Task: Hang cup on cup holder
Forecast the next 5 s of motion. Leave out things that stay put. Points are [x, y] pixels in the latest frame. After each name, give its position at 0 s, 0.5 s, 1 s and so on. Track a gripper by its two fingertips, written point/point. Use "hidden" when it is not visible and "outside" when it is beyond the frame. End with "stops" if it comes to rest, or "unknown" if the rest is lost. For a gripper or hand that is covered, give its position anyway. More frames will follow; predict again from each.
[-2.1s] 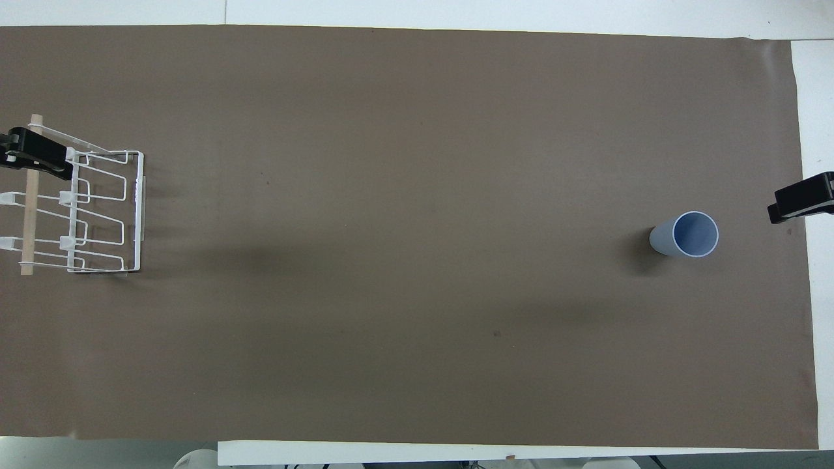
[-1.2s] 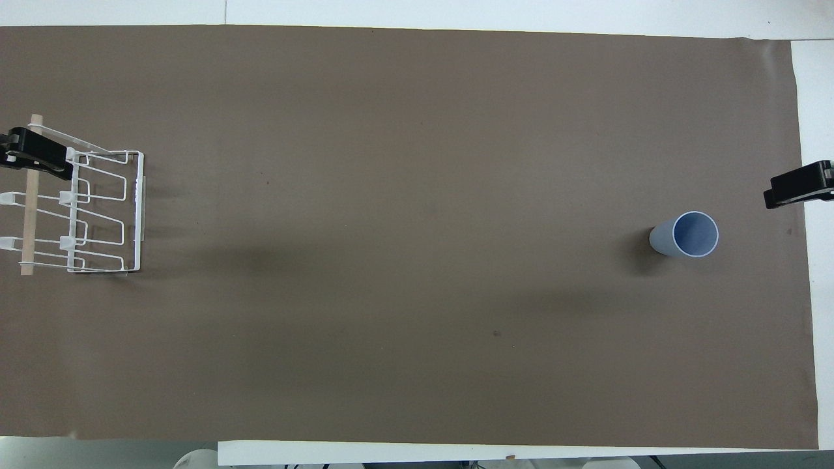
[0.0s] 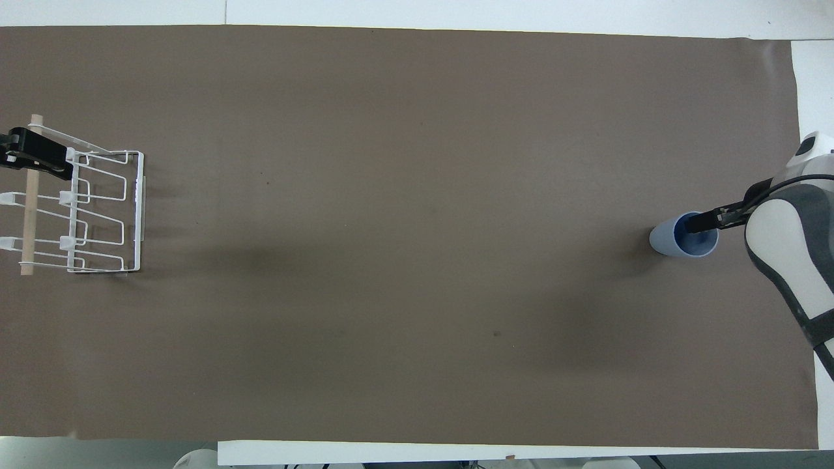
blue plastic cup: [685, 234] [685, 235] [656, 234] [522, 211] [347, 215] [308, 224] [308, 223] [302, 229] [300, 232] [299, 233] [291, 234]
robot's left gripper: [63, 171]/outside [63, 171]/outside [63, 171]/outside [63, 171]/outside [93, 173]/[24, 171] [157, 170]/[96, 202] [213, 177]/[175, 236] [267, 186]/[247, 251] [290, 203]/[275, 265] [310, 212]/[298, 260] [307, 212]/[294, 260]
robot's right gripper: [730, 217]/[688, 227] [709, 231]/[687, 238] [684, 232]/[682, 233] [537, 213]/[535, 214] [367, 220]/[365, 219] [330, 236]/[328, 235] [331, 235]/[329, 234] [328, 238]/[326, 237] [324, 243]/[322, 242] stops

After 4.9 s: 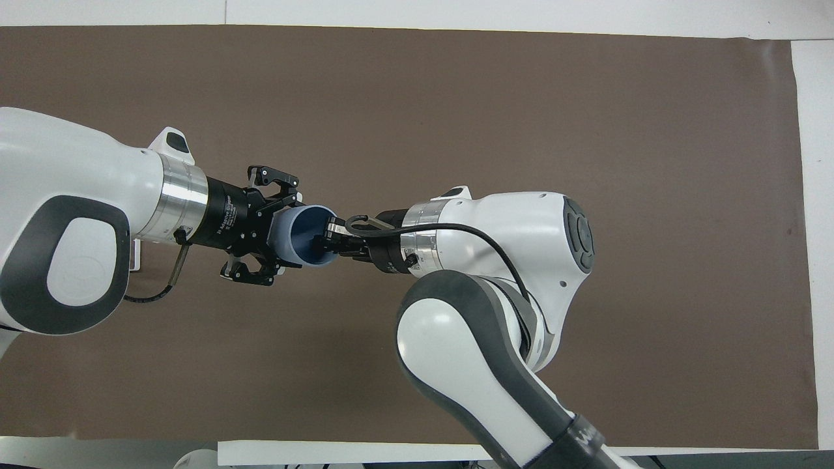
blue plastic cup: [298, 234] [251, 233] [156, 200] [111, 167] hidden [22, 108] [19, 119] [29, 134] hidden [92, 164] [92, 164]
robot's left gripper: [309, 212]/[298, 260] [252, 206]/[235, 251] [151, 171]/[124, 212] [33, 112]/outside [10, 82]/outside [26, 94]/outside [10, 103]/outside [29, 120]/[10, 161] [41, 117]/[20, 168] [14, 84]/outside outside
robot's right gripper: [323, 246]/[320, 244] [390, 234]/[352, 215] [634, 214]/[585, 199] [825, 210]/[741, 211] outside/[771, 208] outside/[774, 203] outside/[767, 205] outside/[765, 206] outside/[777, 208] outside/[785, 213] outside/[775, 203]

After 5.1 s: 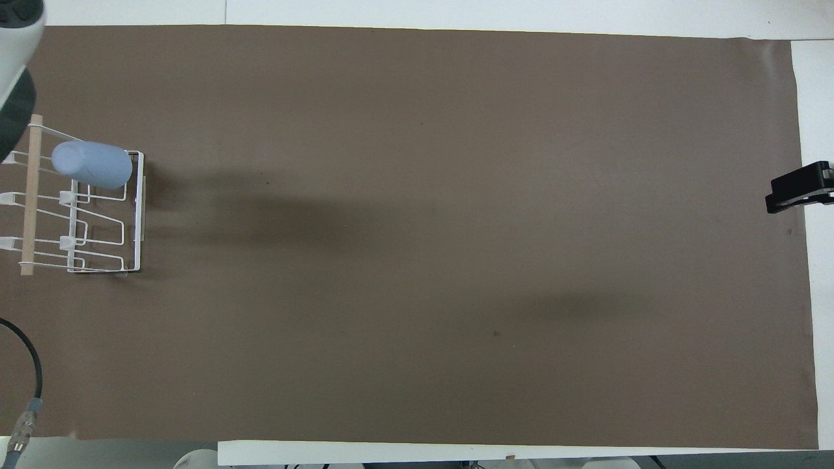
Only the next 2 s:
robot's left gripper: outside [42, 119]/outside [81, 148]/[14, 159] [111, 168]/[45, 179] unknown

